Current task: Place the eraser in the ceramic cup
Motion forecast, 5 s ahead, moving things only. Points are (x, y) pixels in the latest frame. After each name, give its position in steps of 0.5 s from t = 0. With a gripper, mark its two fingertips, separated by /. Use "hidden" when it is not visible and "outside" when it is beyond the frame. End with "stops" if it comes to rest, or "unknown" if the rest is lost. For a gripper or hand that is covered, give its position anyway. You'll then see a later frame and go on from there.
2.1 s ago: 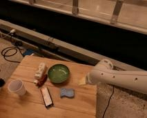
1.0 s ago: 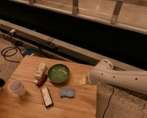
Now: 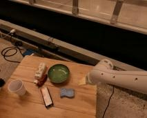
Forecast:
robot's right gripper: (80, 83)/(95, 82) (74, 81)/(89, 78) (59, 80)/(73, 74) (58, 80)/(73, 74) (54, 83)/(69, 75) (46, 94)/(62, 84) (38, 97)/(53, 86) (38, 96)/(54, 86) (36, 99)/(51, 88) (38, 101)/(52, 90) (37, 103)/(50, 94)

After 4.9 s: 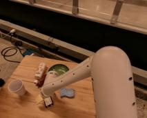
black eraser with white label: (47, 97) (46, 97) (44, 100) (42, 97) (40, 91) (36, 82) (24, 75) (20, 72) (17, 72) (12, 72) (8, 75)
robot's right gripper: (37, 103)/(51, 93) (41, 100)/(47, 96) (43, 99)/(44, 98) (41, 96)/(42, 95) (39, 92)/(40, 91) (36, 80)/(36, 79) (22, 73)/(23, 72) (19, 72)/(20, 71) (19, 72)/(19, 71) (12, 71)/(13, 70) (5, 74)/(6, 73)

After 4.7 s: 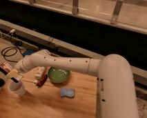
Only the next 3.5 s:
black eraser with white label: (10, 72) (7, 76) (4, 79) (4, 79) (3, 80) (3, 80) (10, 84) (18, 87)
robot's right gripper: (9, 72)/(10, 71) (2, 77)/(3, 76) (1, 80)/(2, 79) outside/(1, 79) outside/(3, 76) outside/(6, 72) stops

